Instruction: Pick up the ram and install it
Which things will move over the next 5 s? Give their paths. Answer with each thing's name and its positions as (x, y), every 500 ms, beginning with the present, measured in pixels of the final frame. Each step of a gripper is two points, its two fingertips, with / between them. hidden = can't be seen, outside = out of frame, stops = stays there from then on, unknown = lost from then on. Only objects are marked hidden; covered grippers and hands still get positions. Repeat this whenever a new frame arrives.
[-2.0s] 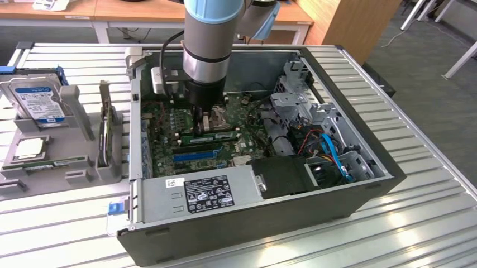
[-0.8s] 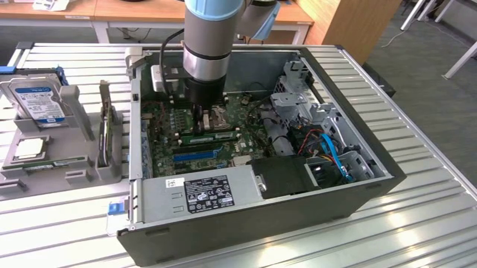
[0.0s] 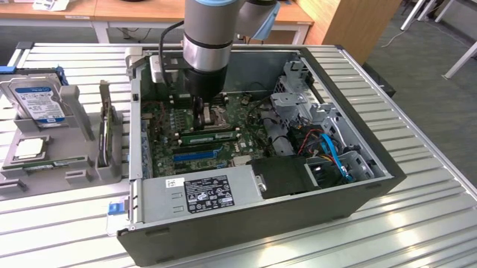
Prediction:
black robot gripper: (199, 130)/(199, 128) (199, 127)/(199, 125) (199, 124)/(199, 123) (199, 121)/(199, 120) (199, 119)/(199, 117) (199, 116)/(199, 114) (199, 112)/(199, 111) (200, 109)/(200, 108) (200, 106)/(200, 105) (200, 104)/(200, 103) (200, 102)/(200, 101)

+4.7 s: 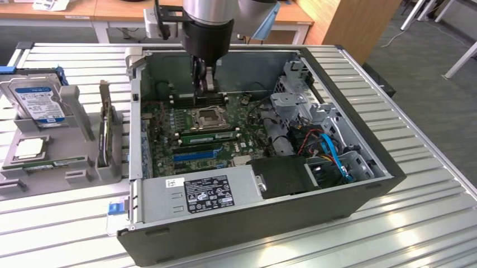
black robot gripper: (200, 103)/(200, 102) (200, 102)/(200, 100) (200, 100)/(200, 99) (201, 99)/(201, 98) (202, 98)/(202, 97) (205, 98)/(205, 97) (209, 98)/(209, 97) (212, 98)/(212, 97) (216, 98)/(216, 96) (219, 98)/(219, 96) (222, 98)/(222, 96)

